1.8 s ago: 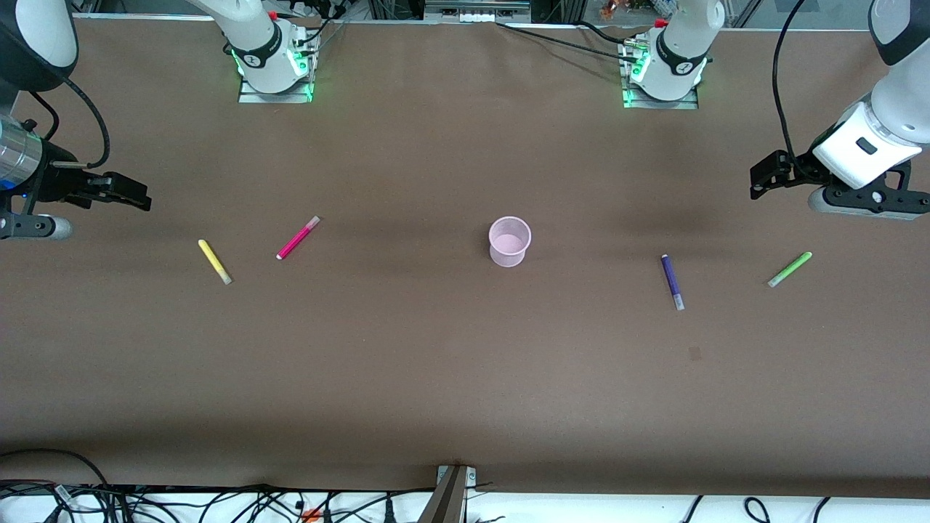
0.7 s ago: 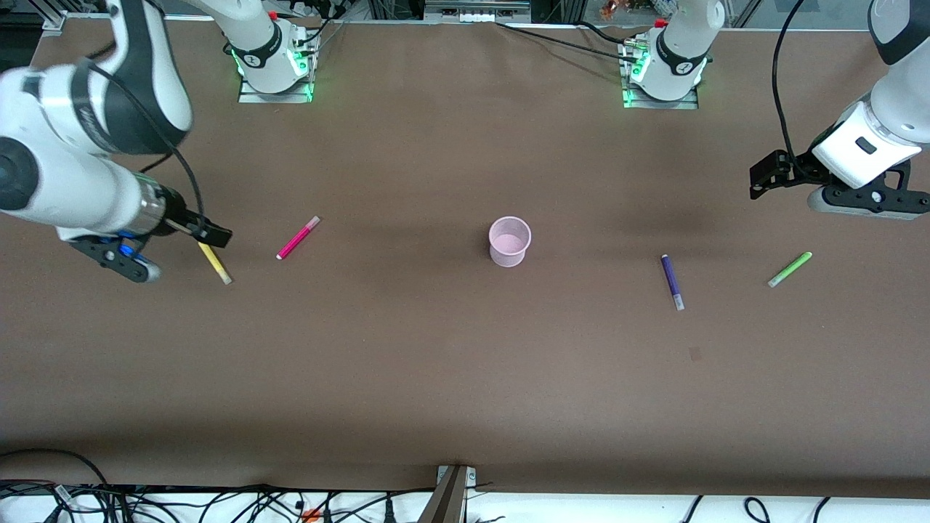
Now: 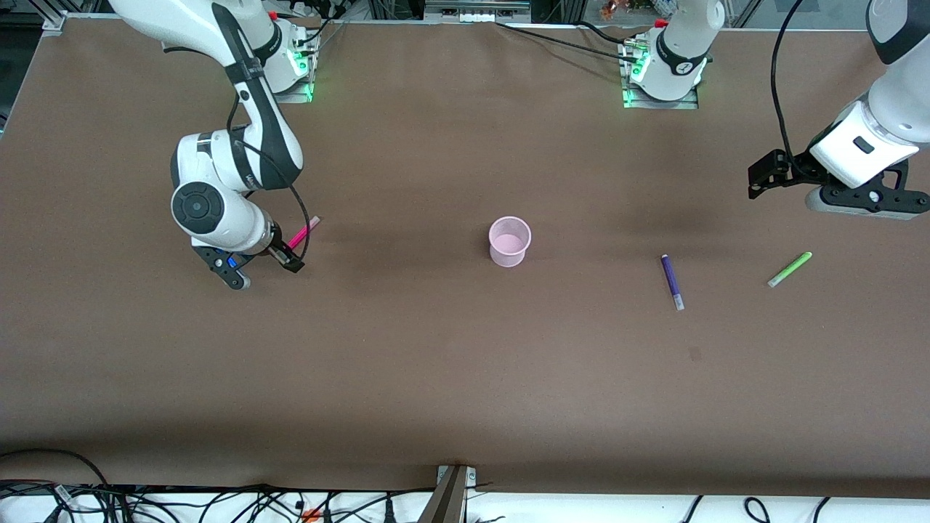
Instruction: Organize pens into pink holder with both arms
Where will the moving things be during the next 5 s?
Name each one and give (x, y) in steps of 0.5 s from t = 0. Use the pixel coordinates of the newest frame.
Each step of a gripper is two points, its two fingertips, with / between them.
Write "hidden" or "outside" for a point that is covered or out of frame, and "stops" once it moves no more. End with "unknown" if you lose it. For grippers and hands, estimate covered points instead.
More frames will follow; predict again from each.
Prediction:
pink pen: (298, 238) (298, 238) (298, 238) (315, 241) (333, 244) (360, 249) (401, 252) (421, 247) (446, 252) (470, 257) (483, 250)
robot's right gripper: (267, 231)/(295, 260) (269, 238)/(293, 265) (275, 243)/(292, 263) (282, 254)/(287, 259) (287, 255)/(291, 261) (329, 266)/(333, 273) (369, 273)/(375, 279) (387, 266)/(393, 272) (420, 265)/(427, 270) (458, 269)/(466, 273) (480, 256)/(487, 259)

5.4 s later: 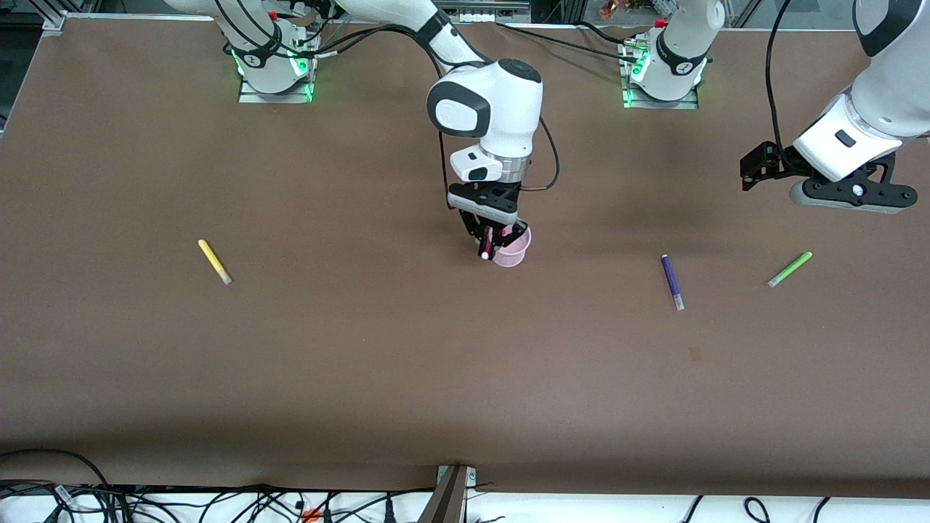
robot's left gripper: (746, 185)/(804, 191) (746, 185)/(804, 191) (747, 185)/(804, 191) (749, 186)/(807, 192) (741, 198)/(796, 204) (727, 210)/(778, 217) (693, 240)/(738, 244) (661, 267)/(702, 267) (653, 275)/(690, 270) (651, 274)/(679, 271) (662, 272)/(669, 271)
robot's right gripper: (483, 254)/(490, 257) (481, 259)/(488, 262) (490, 251)/(497, 254) (491, 250)/(498, 253) (481, 249)/(499, 257) (460, 251)/(482, 261) (323, 237)/(350, 247) (187, 218)/(218, 222) (160, 229)/(202, 231) (138, 244)/(193, 244) (134, 245)/(187, 245)

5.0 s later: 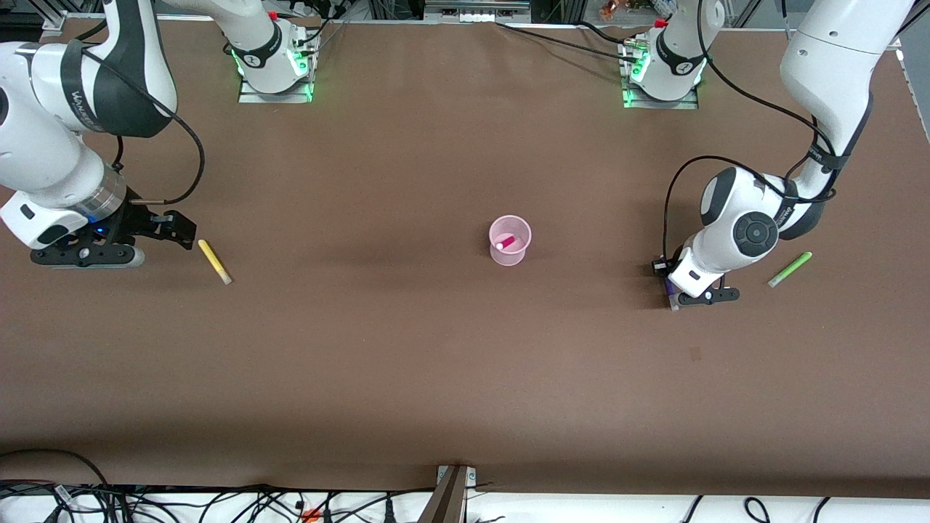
purple pen: (668, 282) (664, 275) (643, 253) (594, 225) (539, 206) (514, 203) (506, 209) (506, 217) (506, 225) (506, 232) (506, 232)
robot's left gripper: (661, 272)/(669, 271) (663, 270)/(670, 269) (639, 242)/(645, 240) (592, 217)/(597, 213) (529, 198)/(533, 192) (502, 195)/(506, 189) (495, 201)/(499, 195) (494, 212)/(497, 205) (497, 227)/(508, 208) (529, 248)/(550, 217) (587, 224)/(622, 201)
robot's right gripper: (135, 245)/(188, 245) (149, 249)/(200, 247) (141, 246)/(191, 244) (111, 213)/(164, 215) (116, 216)/(168, 218) (121, 211)/(173, 213) (100, 204)/(154, 206) (108, 205)/(161, 207) (102, 202)/(155, 205) stops

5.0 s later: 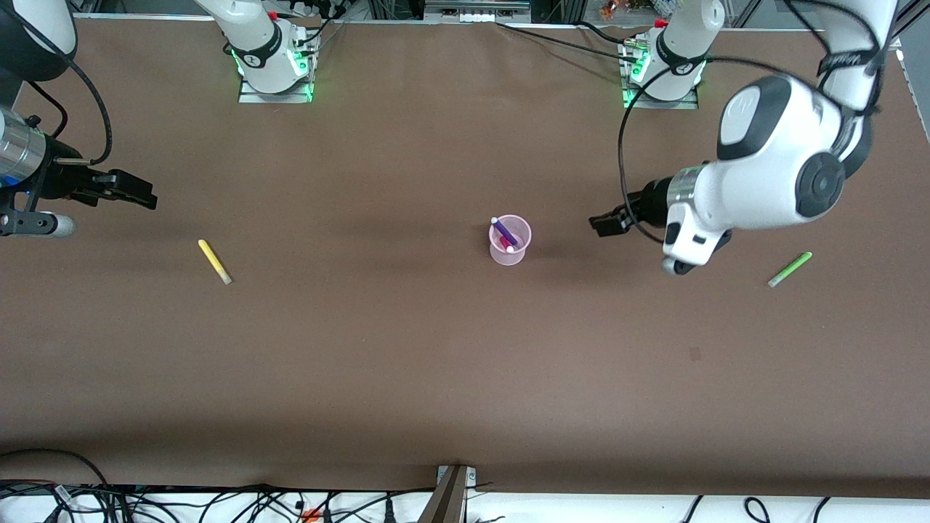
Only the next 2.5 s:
robot's left gripper: (590, 222)/(625, 199) (651, 187)/(693, 166) (698, 156)/(748, 138) (757, 174)/(812, 167) (763, 181)/(819, 176) (763, 181)/(819, 177)
robot's right gripper: (99, 201)/(153, 204) (99, 201)/(153, 204) (99, 201)/(153, 204) (75, 202)/(131, 203) (64, 204)/(120, 205) (132, 222)/(186, 216)

